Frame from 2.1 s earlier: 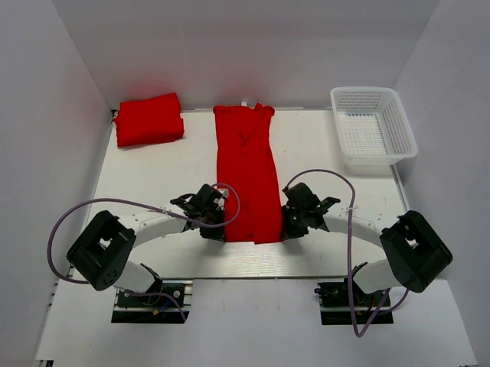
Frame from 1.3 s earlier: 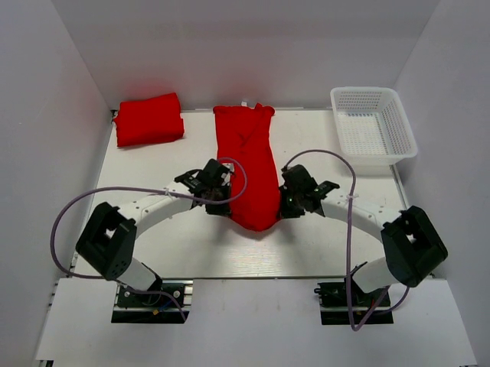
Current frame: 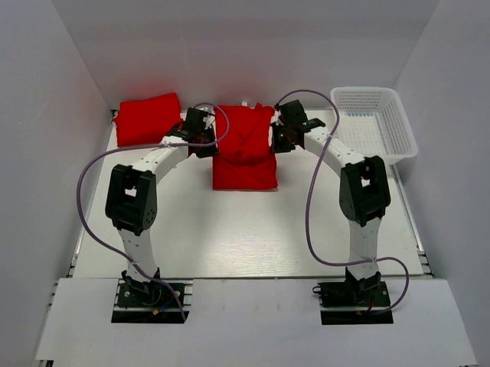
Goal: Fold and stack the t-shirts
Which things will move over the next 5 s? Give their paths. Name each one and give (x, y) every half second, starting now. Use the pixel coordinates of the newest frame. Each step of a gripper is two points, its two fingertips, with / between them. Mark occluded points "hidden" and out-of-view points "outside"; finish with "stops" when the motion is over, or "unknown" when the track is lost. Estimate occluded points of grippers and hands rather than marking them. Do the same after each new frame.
red t-shirt: (244, 148) (245, 146) (245, 146) (245, 146) (245, 146) (246, 148) (247, 155) (244, 167) (243, 159) (242, 152) (242, 148)
robot's left gripper: (217, 153)/(217, 153) (218, 146)/(218, 146) (203, 137)/(225, 135) (197, 161)/(219, 160) (203, 178)/(220, 177) (216, 182)/(222, 182) (218, 194)/(218, 194) (217, 191)/(217, 191) (214, 154)/(214, 154) (211, 135)/(211, 135) (213, 122)/(213, 122)
robot's right gripper: (272, 151)/(272, 151) (274, 145)/(274, 145) (262, 142)/(281, 140) (270, 157)/(290, 155) (268, 177)/(286, 178) (269, 180)/(276, 181) (278, 191)/(278, 191) (282, 190)/(282, 190) (274, 153)/(274, 153) (271, 141)/(271, 141) (270, 130)/(270, 130)

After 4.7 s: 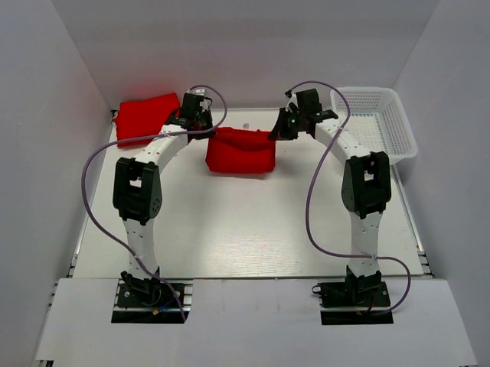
red t-shirt: (241, 151) (242, 146) (242, 144) (242, 144) (243, 143) (243, 143) (233, 133) (201, 115) (178, 102) (164, 99) (155, 104)
robot's left gripper: (212, 132)/(212, 132) (215, 121)/(215, 121) (207, 119)/(227, 117) (208, 136)/(227, 138) (214, 140)/(229, 144) (226, 142)/(227, 142) (218, 122)/(220, 122) (194, 98)/(195, 99) (169, 86)/(171, 86) (151, 82)/(153, 82) (140, 89)/(143, 89)
robot's right gripper: (270, 137)/(270, 137) (269, 127)/(269, 127) (265, 118)/(279, 121) (266, 126)/(283, 125) (267, 146)/(284, 145) (276, 150)/(293, 148) (285, 156)/(304, 155) (284, 154)/(304, 155) (280, 148)/(299, 149) (277, 145)/(295, 146) (276, 138)/(293, 140)

